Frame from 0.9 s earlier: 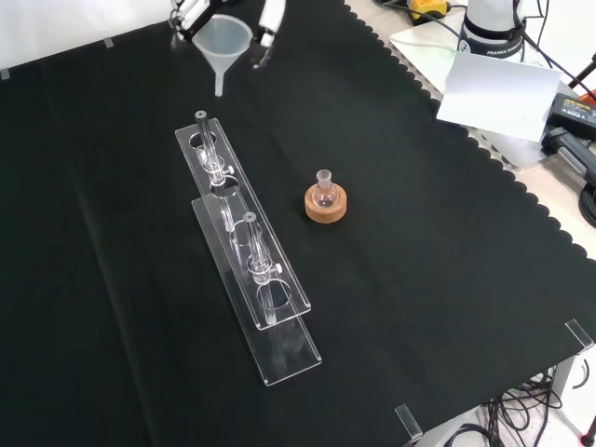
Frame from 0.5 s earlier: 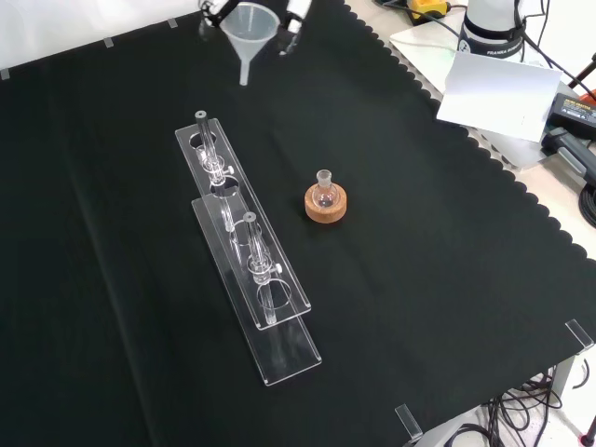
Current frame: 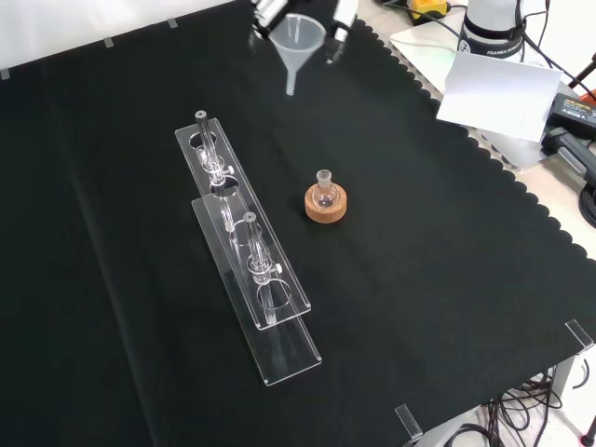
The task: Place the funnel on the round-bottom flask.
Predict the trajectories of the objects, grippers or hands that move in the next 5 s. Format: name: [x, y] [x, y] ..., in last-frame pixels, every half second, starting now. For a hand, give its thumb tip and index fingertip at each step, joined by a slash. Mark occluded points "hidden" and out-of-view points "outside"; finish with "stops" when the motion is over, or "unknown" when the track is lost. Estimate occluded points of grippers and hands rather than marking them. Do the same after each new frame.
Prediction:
translucent plastic funnel: [296, 45] [329, 81] [330, 104] [332, 128] [329, 135] [326, 140] [324, 143] [327, 149] [330, 153] [329, 155] [325, 155]
white five-fingered robot hand: [331, 61]/[266, 40] [362, 94]/[299, 77] [363, 116]/[301, 101] [363, 138]/[304, 125] [360, 145]/[302, 132] [356, 150]/[299, 136] [355, 152]/[297, 140] [357, 158]/[301, 147] [360, 162]/[304, 152] [359, 165]/[304, 154] [355, 166]/[299, 154]

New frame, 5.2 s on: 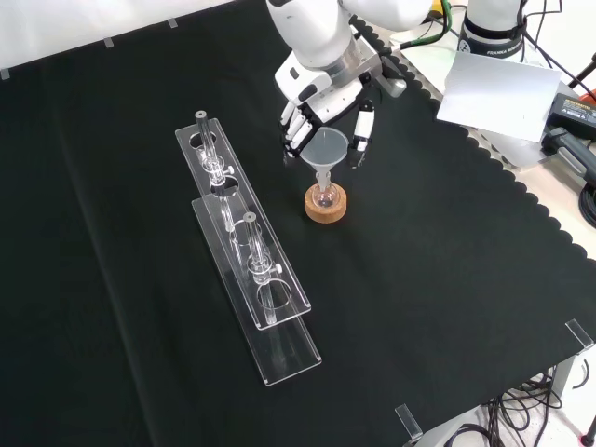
white five-fingered robot hand: [353, 166]/[297, 155] [354, 168]/[298, 157] [357, 166]/[301, 156] [359, 166]/[303, 158] [359, 167]/[304, 160] [360, 168]/[305, 161] [360, 168]/[305, 162] [360, 168]/[305, 163] [362, 168]/[305, 164] [363, 169]/[304, 166] [362, 160]/[294, 157]

